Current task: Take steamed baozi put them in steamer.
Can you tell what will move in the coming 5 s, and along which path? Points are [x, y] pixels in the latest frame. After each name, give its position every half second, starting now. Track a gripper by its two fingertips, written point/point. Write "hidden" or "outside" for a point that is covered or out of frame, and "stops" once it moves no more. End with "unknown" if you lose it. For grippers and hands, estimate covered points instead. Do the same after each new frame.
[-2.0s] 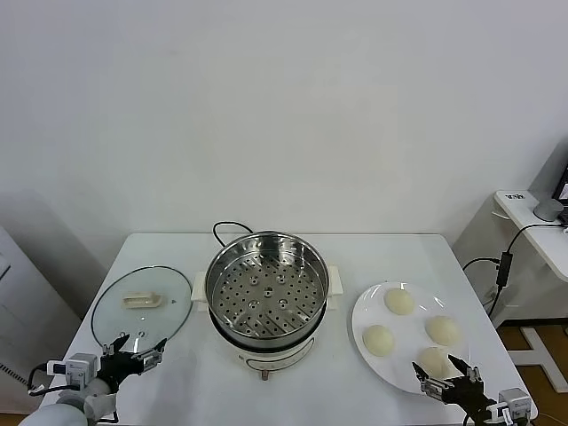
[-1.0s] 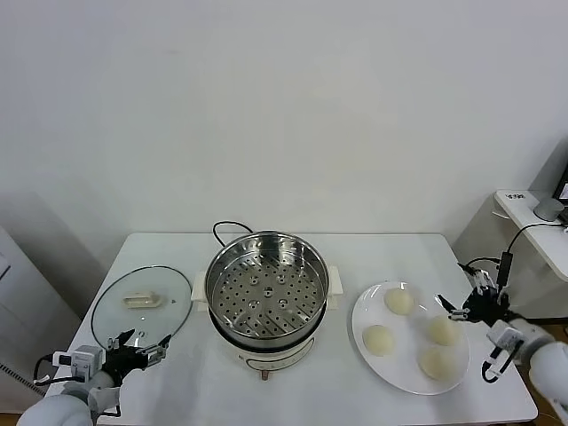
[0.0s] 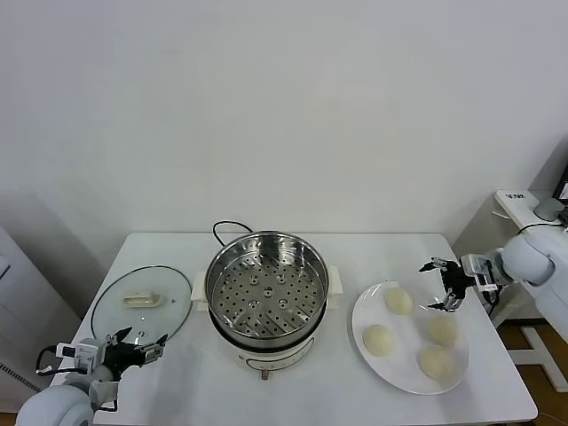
white baozi: [399, 301] [399, 301] [399, 301] [397, 297] [378, 264] [360, 231] [315, 215] [280, 235] [271, 253] [270, 262] [267, 263]
robot's right gripper: [419, 275]/[427, 307] [404, 282]/[415, 312] [397, 291]/[406, 316] [399, 295]/[405, 311] [400, 272]/[407, 288] [354, 218]/[366, 233] [293, 214]/[309, 224] [266, 241]/[285, 246] [263, 257]/[281, 260] [260, 266]/[280, 269] [258, 250]/[290, 257]

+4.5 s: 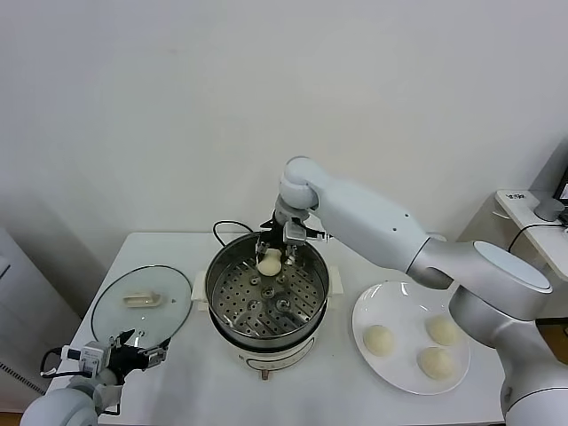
white baozi: [379, 340] [379, 340] [379, 340] [379, 340] [379, 340] [379, 340] [379, 340] [378, 339] [379, 318] [358, 284] [302, 267]
robot's right gripper: [260, 266]/[280, 269] [258, 250]/[290, 257] [314, 224]/[347, 238] [373, 247]/[397, 277] [386, 286]/[401, 318] [382, 313]/[395, 345] [377, 324]/[390, 355] [376, 331]/[384, 351] [383, 306]/[393, 327] [353, 259]/[361, 281] [296, 246]/[299, 268]

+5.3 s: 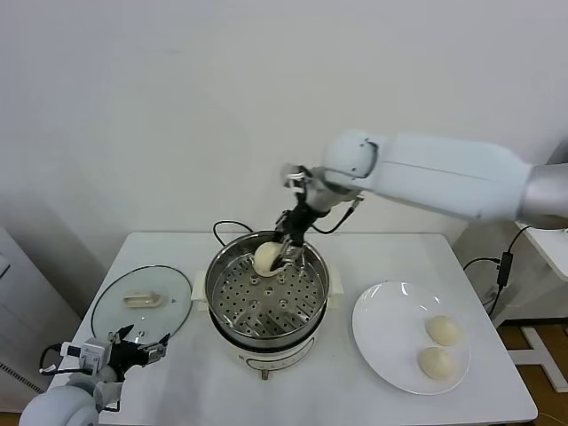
white baozi: [269, 256] [245, 276] [238, 288] stops
white baozi: [436, 363] [436, 363] [436, 363] [436, 363] [436, 363] [436, 363] [436, 363] [436, 363] [436, 363] [436, 363] [419, 329]
robot's right gripper: [268, 254]/[269, 275] [247, 273]/[247, 294] [246, 281]/[245, 302] [251, 264]/[250, 295] [324, 245]/[332, 276] [392, 270]/[404, 303] [422, 306]/[439, 340] [429, 333]/[447, 368] [432, 343]/[452, 378] [433, 353]/[447, 379] [433, 354]/[444, 375]

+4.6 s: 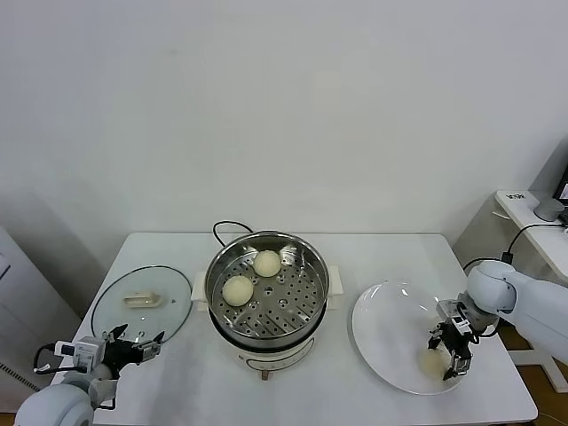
white baozi: [436, 363] [415, 320] [394, 278] [344, 248] [293, 263] [275, 295] [269, 313] [265, 322] stops
robot's right gripper: [433, 355]/[445, 379] [432, 348]/[442, 369] [401, 277]/[413, 296] [329, 231]/[345, 247] [278, 266]/[299, 274] [263, 299]/[286, 299] [257, 317]/[280, 314] [253, 328]/[282, 324] [255, 302]/[293, 301] [313, 242]/[347, 258] [384, 242]/[411, 268]

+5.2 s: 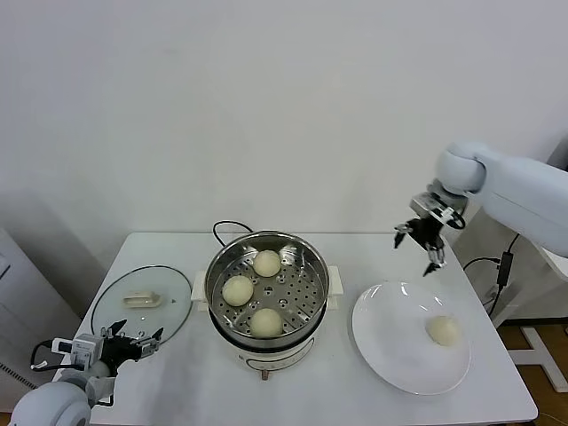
white baozi: [443, 330] [443, 330] [443, 330] [443, 330] [434, 318] [411, 291] [388, 265] [343, 250] [309, 259] [301, 281] [300, 291]
robot's right gripper: [404, 254]/[428, 281] [431, 283]/[452, 313] [438, 302]/[456, 333] [439, 315]/[454, 346] [441, 325]/[447, 339] [431, 306]/[437, 319] [389, 260]/[393, 273] [339, 245]/[342, 259] [309, 256]/[310, 271] [305, 278]/[306, 292] [302, 279]/[303, 303]

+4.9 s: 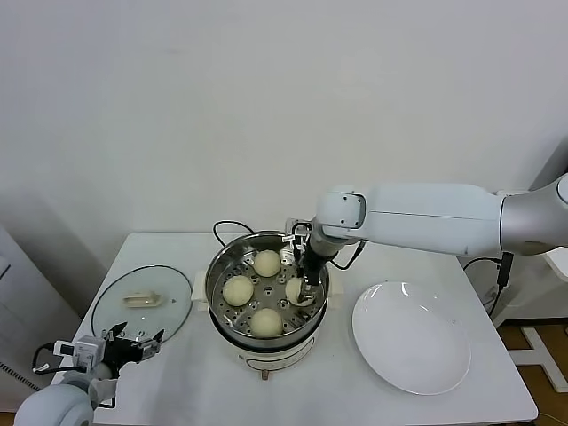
glass lid with cream handle: [142, 310] [142, 310] [142, 310] [142, 310] [142, 310] [142, 310] [142, 310] [142, 310] [142, 309] [137, 305] [130, 300]
robot's left gripper: [126, 326]/[161, 332] [125, 325]/[160, 330] [121, 318]/[157, 322] [120, 317]/[156, 321] [91, 312]/[127, 325] [91, 300]/[115, 322] [116, 291]/[127, 312] [130, 282]/[137, 302] [133, 277]/[138, 293] [136, 282]/[137, 286] [118, 266]/[119, 267]
robot's right gripper: [303, 282]/[304, 303] [300, 260]/[299, 292] [316, 212]/[303, 238] [355, 189]/[332, 206] [395, 222]/[367, 228] [418, 255]/[387, 257] [423, 275]/[393, 275] [425, 283]/[394, 284] stops

